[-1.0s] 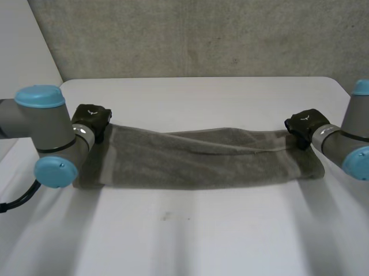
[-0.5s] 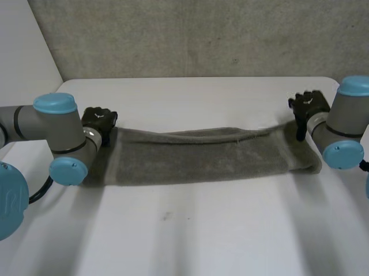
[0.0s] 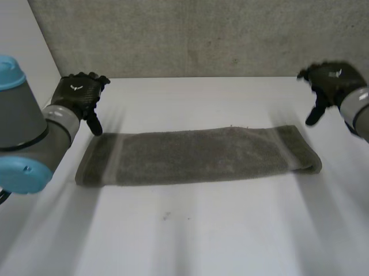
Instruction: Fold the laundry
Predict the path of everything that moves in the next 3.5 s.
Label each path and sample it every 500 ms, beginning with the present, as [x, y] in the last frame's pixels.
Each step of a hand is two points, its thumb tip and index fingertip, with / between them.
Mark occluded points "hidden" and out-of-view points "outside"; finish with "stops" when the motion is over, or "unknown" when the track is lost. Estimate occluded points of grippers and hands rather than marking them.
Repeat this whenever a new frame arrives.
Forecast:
grey towel: [198, 156] [198, 156] [219, 158] [220, 160] [203, 161] [201, 162] [191, 164] [182, 167]
left hand: [99, 133]/[108, 82] [102, 162]/[108, 109] [102, 163]/[109, 110] [103, 165]/[109, 111] [114, 168]/[123, 115] [152, 167]/[165, 114] [137, 161]/[148, 105] [123, 154]/[131, 96]
right hand: [309, 122]/[299, 77] [310, 172]/[304, 148] [320, 131]/[314, 113] [255, 124]/[237, 104] [184, 190]/[150, 157] [238, 176]/[224, 128] [207, 178]/[185, 128] [177, 181]/[147, 128]

